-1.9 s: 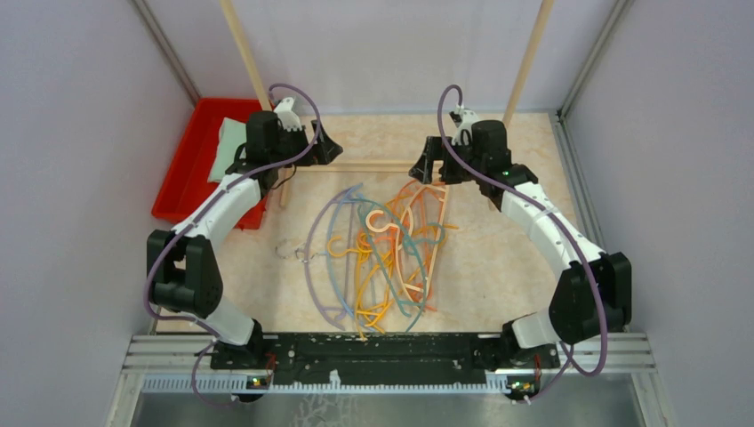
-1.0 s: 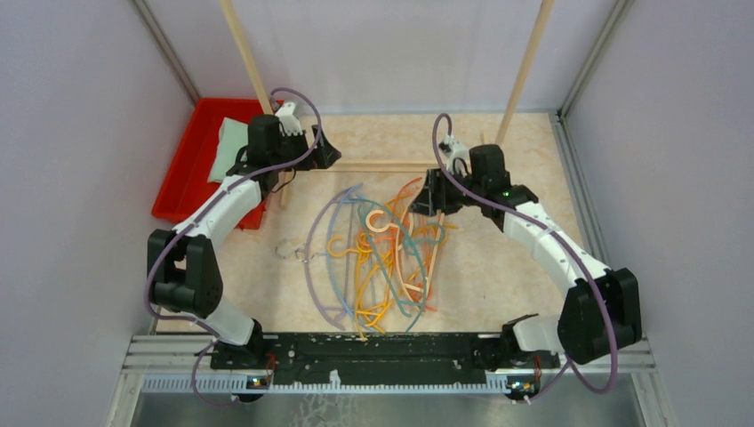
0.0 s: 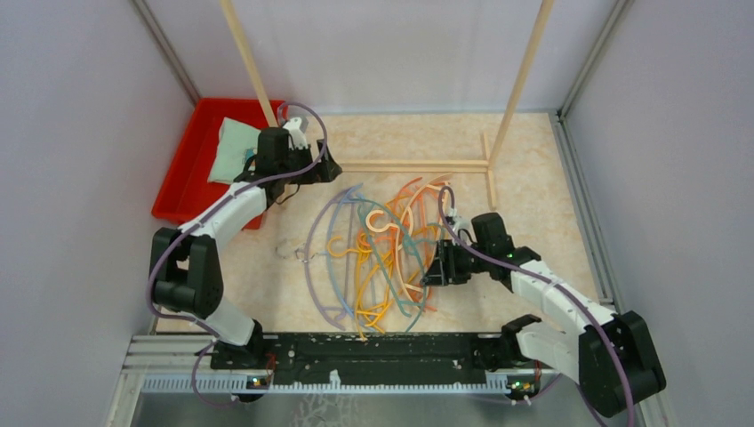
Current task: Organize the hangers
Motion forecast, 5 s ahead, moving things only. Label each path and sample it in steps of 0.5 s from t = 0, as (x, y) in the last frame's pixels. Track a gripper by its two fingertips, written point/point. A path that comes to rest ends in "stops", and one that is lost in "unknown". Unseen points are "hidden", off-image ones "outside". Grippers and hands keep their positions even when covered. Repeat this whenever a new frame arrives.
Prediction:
teal plastic hanger: (394, 257) (393, 257) (378, 251) (369, 251) (368, 250) (368, 250) (367, 250) (367, 248) (374, 224) (383, 198) (401, 128)
robot's left gripper: (314, 171)/(340, 170) (311, 177)/(338, 175) (309, 180)/(337, 179) (306, 175)/(334, 174) (301, 179)/(330, 177) (302, 195)/(331, 194) (299, 192)/(328, 192) (298, 198)/(327, 198) (297, 201)/(326, 201) (293, 188)/(323, 187) (298, 168)/(328, 167)
robot's right gripper: (420, 282)/(430, 281) (416, 283)/(423, 283) (417, 283)/(417, 283) (427, 254)/(431, 253) (408, 276)/(414, 274) (381, 302)/(393, 299) (383, 291)/(398, 291) (389, 288)/(403, 289) (396, 285)/(397, 285) (419, 245)/(420, 245) (419, 211)/(420, 210)

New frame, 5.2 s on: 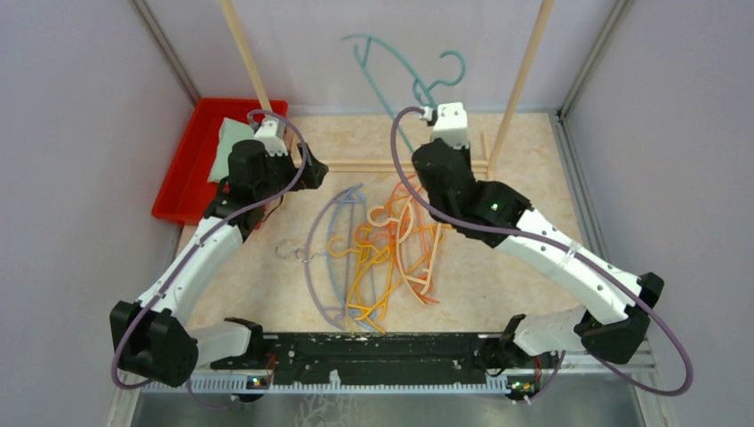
teal plastic hanger: (408, 100) (447, 52) (463, 36) (466, 30) (471, 27) (479, 28) (505, 33) (525, 46) (520, 48) (514, 50) (514, 57)
robot's left gripper: (297, 168)/(327, 167) (292, 171)/(322, 172) (293, 174)/(323, 175) (291, 181)/(321, 180) (289, 180)/(320, 179) (288, 183)/(318, 180) (287, 184)/(318, 182) (287, 186)/(318, 184) (285, 190)/(316, 188) (286, 199)/(317, 197) (293, 204)/(323, 202)
robot's right gripper: (450, 153)/(452, 152) (491, 108)/(493, 108) (507, 89)/(509, 88) (504, 86)/(506, 86) (511, 78)/(513, 78) (513, 81)/(515, 80) (529, 84)/(536, 84) (517, 84)/(553, 85) (452, 122)/(483, 116) (439, 171)/(466, 163) (394, 271)/(409, 262)

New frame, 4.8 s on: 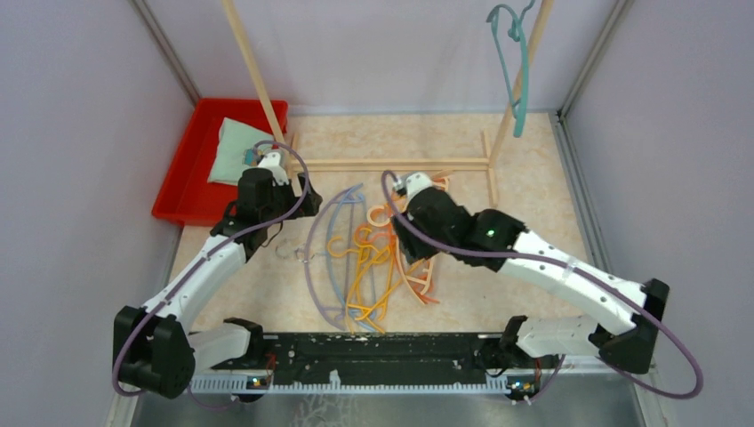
teal plastic hanger: (514, 61) (516, 49) (526, 50) (522, 56) (509, 57) (508, 49) (508, 51) (514, 57) (521, 57) (524, 52) (521, 49)
light wooden hanger: (417, 232) (417, 232) (417, 232) (409, 230) (385, 187) (361, 98) (354, 47) (362, 57) (373, 56) (381, 49) (389, 44)
orange plastic hanger: (405, 237) (405, 237) (405, 237) (405, 235) (379, 248) (373, 250) stops
robot's left gripper: (291, 200)/(321, 198) (296, 206)/(325, 204) (294, 212)/(323, 211) (293, 214)/(322, 212) (291, 212)/(321, 210) (288, 212)/(317, 209) (282, 217)/(312, 214) stops
robot's right gripper: (402, 246)/(420, 236) (389, 271)/(401, 265) (399, 271)/(406, 268) (402, 264)/(404, 263) (376, 209)/(377, 209) (345, 149)/(346, 149) (331, 96)/(332, 96) (342, 92)/(343, 92) (358, 113)/(359, 112) (363, 91)/(365, 91) (375, 89)/(376, 89)

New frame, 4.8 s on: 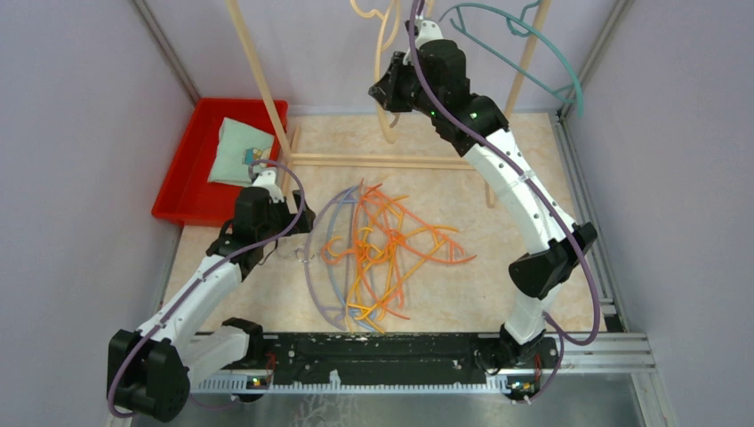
teal plastic hanger: (521, 48) (523, 50) (525, 52) (527, 53) (526, 55) (522, 56) (504, 53) (506, 56) (508, 59) (514, 58) (523, 54)
light wooden hanger: (388, 44) (391, 43) (394, 43) (397, 42) (415, 39) (443, 42) (433, 44) (436, 49) (440, 53) (448, 56) (455, 57)
robot's right gripper: (373, 90)/(374, 90) (377, 107)/(378, 107) (383, 95)/(384, 95) (383, 89)/(384, 89) (395, 78)/(396, 78) (419, 80)/(420, 80) (430, 79)/(445, 83) (397, 94)/(418, 89) (374, 264)/(388, 255) (359, 305)/(371, 296) (365, 302)/(375, 295)

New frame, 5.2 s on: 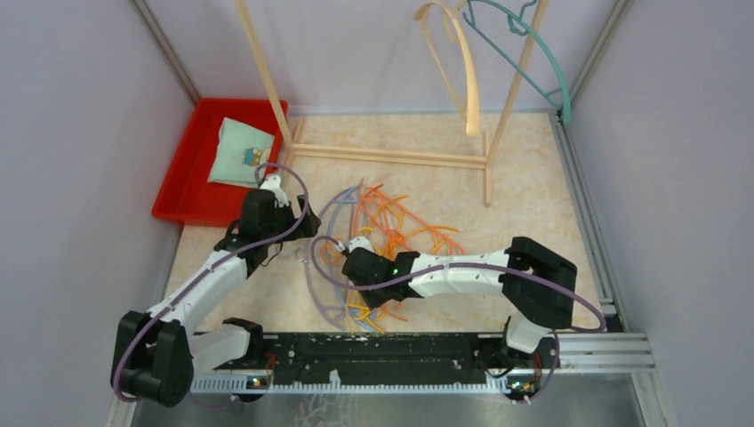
light wooden hanger: (455, 58) (459, 50) (471, 47) (472, 49) (470, 55) (455, 55) (473, 56) (474, 58) (488, 56) (496, 53) (503, 49)
orange plastic hanger: (373, 250) (398, 219) (361, 141) (338, 76) (350, 37) (377, 35) (428, 41) (413, 39) (431, 52) (436, 45) (442, 46)
robot's left gripper: (290, 225)/(319, 221) (284, 222)/(313, 217) (275, 216)/(305, 209) (273, 210)/(303, 204) (272, 211)/(303, 205) (270, 211)/(302, 205) (270, 211)/(302, 205) (271, 212)/(302, 206) (274, 215)/(305, 209) (278, 219)/(308, 211) (281, 224)/(310, 216)
robot's right gripper: (367, 300)/(373, 296) (379, 278)/(380, 277) (367, 188)/(368, 188) (326, 127)/(327, 127) (335, 70)/(335, 70) (352, 72)/(353, 72) (404, 74)/(405, 74) (410, 77)/(426, 84) (379, 140)/(399, 134) (407, 270)/(424, 260) (416, 250)/(432, 241)

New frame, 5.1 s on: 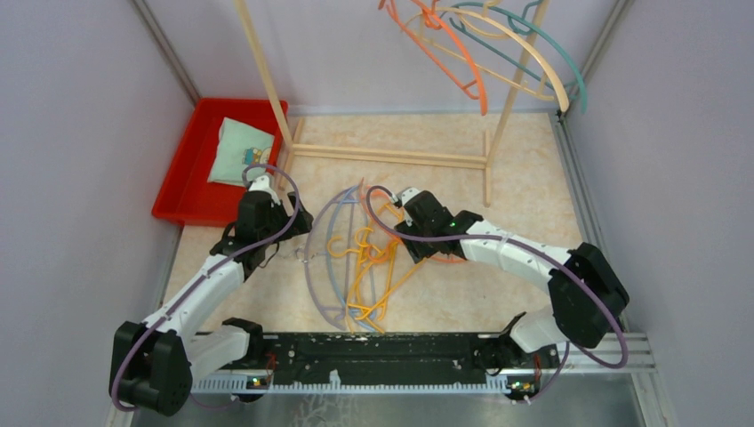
teal plastic hanger: (524, 47) (527, 48) (527, 49) (527, 53) (519, 58) (512, 60) (507, 57) (507, 56) (512, 56) (518, 57) (520, 57)
light wooden hanger: (504, 48) (502, 49) (493, 55) (487, 58) (477, 58) (476, 58) (475, 57) (477, 57) (477, 57) (489, 57) (485, 58)
orange plastic hanger: (443, 47) (438, 53) (431, 54) (445, 51) (445, 52) (441, 52) (439, 54) (445, 54) (462, 54) (477, 55) (475, 54)
orange plastic hanger: (408, 231) (408, 232) (407, 228) (339, 139) (337, 45) (352, 33) (367, 38) (400, 44) (431, 48) (455, 52) (449, 51)
robot's right gripper: (412, 252)/(427, 243) (415, 258)/(424, 251) (408, 248)/(410, 247) (334, 161)/(335, 161) (321, 60)/(323, 60) (336, 43)/(337, 44) (352, 43)/(354, 44) (383, 47)/(385, 48) (423, 49)/(425, 50) (444, 54)/(449, 61) (444, 58)/(464, 75)

